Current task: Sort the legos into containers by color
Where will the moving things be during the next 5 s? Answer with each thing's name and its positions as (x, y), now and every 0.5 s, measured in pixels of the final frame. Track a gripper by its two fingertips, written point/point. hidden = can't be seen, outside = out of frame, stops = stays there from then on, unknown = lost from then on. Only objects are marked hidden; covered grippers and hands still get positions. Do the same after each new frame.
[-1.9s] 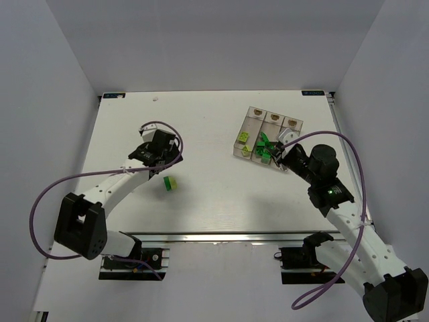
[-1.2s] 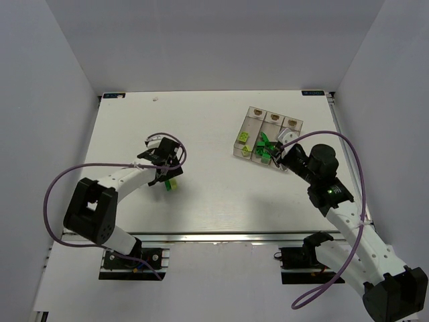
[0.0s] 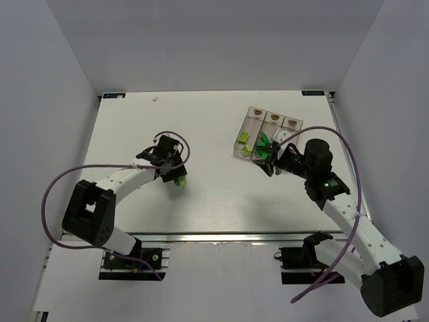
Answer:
dark green lego brick: (176, 180) (223, 159) (238, 153) (240, 152) (243, 154) (245, 154) hidden hidden (243, 154) stops
lime green lego brick: (182, 178) (226, 161) (242, 155) (244, 153) (247, 154) (249, 154) hidden hidden (247, 154) (248, 153) (251, 152)
robot's left gripper: (175, 177)/(185, 174) (222, 155)/(230, 152) (238, 150)/(246, 148) (240, 148)/(247, 145) (244, 150)/(251, 148) (245, 151)/(252, 149) (245, 152)/(253, 151) (244, 153)/(252, 151) (242, 154)/(250, 153) (236, 146)/(246, 145) (228, 149)/(238, 150)
robot's right gripper: (253, 159)/(259, 149) (239, 171)/(246, 164) (244, 160)/(255, 154) (241, 161)/(252, 156) (241, 160)/(251, 156) (242, 159)/(250, 156) (243, 157)/(250, 155) (243, 158)/(249, 156) (242, 159)/(248, 157) (243, 159)/(248, 156) (247, 156)/(252, 152)

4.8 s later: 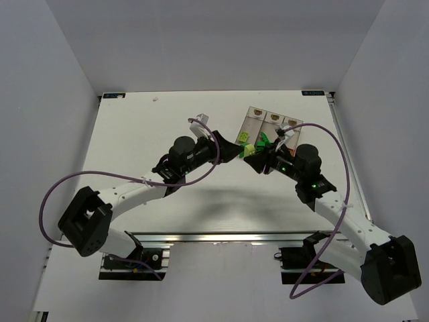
dark green lego brick: (243, 151) (247, 154) (245, 175) (245, 179) (244, 179) (243, 180) (241, 179) (241, 178) (237, 174) (225, 160) (213, 147)
lime green lego brick: (249, 150) (254, 154) (252, 174) (252, 178) (251, 178) (250, 179) (248, 178) (248, 177) (247, 171) (246, 147) (245, 122)
robot's left gripper: (233, 148)/(243, 148) (229, 148)/(236, 156) (230, 157)/(232, 173) (232, 163)/(230, 180) (239, 171)/(237, 187) (242, 176)/(241, 190) (243, 176)/(242, 188) (244, 177)/(244, 184) (242, 175)/(243, 182) (230, 163)/(234, 169) (212, 147)/(218, 152)
robot's right gripper: (245, 157)/(250, 154) (250, 161)/(254, 156) (250, 181)/(250, 173) (250, 186)/(249, 177) (250, 185)/(249, 177) (248, 186)/(247, 178) (247, 185)/(246, 178) (246, 185)/(245, 177) (246, 184)/(245, 177) (246, 174)/(247, 167) (243, 128)/(247, 123)

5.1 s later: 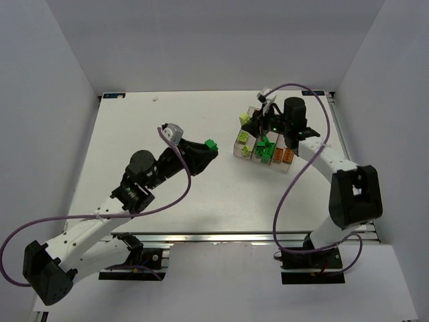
dark green lego brick: (211, 145) (205, 140) (207, 141) (218, 147) hidden hidden hidden (264, 135) stops
lime green lego brick: (245, 119) (244, 121) (249, 135) (253, 132) hidden hidden hidden (253, 131) stops
robot's left gripper: (211, 146)/(217, 151) (205, 141)/(212, 146) (207, 141)/(213, 146) (217, 148)/(222, 153) (242, 149)/(248, 151) (258, 138)/(265, 139) (259, 135)/(270, 139) (245, 130)/(262, 137) (201, 131)/(223, 142) (201, 138)/(221, 151) (199, 137)/(220, 151)
robot's right gripper: (242, 126)/(247, 122) (243, 128)/(248, 125) (246, 132)/(255, 126) (257, 124)/(257, 124) (277, 143)/(278, 142) (292, 135)/(295, 134) (293, 134)/(295, 133) (290, 136)/(297, 132) (272, 152)/(290, 137) (272, 154)/(291, 142) (272, 152)/(291, 142)

